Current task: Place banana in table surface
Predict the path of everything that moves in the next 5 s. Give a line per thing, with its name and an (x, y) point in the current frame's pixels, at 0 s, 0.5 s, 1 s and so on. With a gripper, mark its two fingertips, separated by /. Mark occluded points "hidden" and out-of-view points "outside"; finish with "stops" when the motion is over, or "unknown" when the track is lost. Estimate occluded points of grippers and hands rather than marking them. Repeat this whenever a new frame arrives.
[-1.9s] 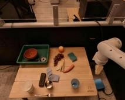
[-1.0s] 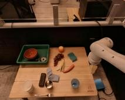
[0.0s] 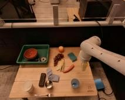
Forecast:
robot's right gripper: (82, 69)/(78, 56) (79, 68)/(75, 55) (75, 67)/(70, 55) (71, 66)/(68, 55) (70, 67)/(66, 55) (69, 67)/(65, 56) (68, 66)/(65, 57) (67, 63)/(66, 59) (67, 60)/(67, 59) (68, 61)/(66, 57) (68, 63)/(63, 54)

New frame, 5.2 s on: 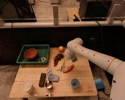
peeled yellow banana: (61, 66) (61, 66) (61, 66) (61, 66) (61, 66) (61, 66) (62, 66) (62, 63) (62, 62) (60, 62) (60, 62)
robot's right gripper: (68, 64)/(62, 54) (66, 66)/(58, 58) (65, 66)/(57, 59) (64, 66)/(57, 60) (64, 65)/(56, 59) (64, 66)/(58, 61) (62, 64)/(61, 63) (63, 61)/(62, 61) (63, 60)/(62, 60) (62, 60)/(61, 60) (62, 60)/(61, 60)

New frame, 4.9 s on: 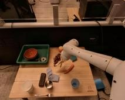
peeled yellow banana: (60, 62) (60, 64) (60, 64) (60, 64) (60, 65) (61, 65) (61, 66) stops
robot's right gripper: (62, 60)/(61, 60) (61, 62)/(60, 61) (61, 62)/(60, 61) (61, 61)/(61, 61) (62, 62)/(61, 61) (62, 64)/(60, 61) (64, 67)/(58, 59) (66, 67)/(58, 58) (67, 66)/(61, 56) (68, 65)/(63, 55) (68, 65)/(63, 55)

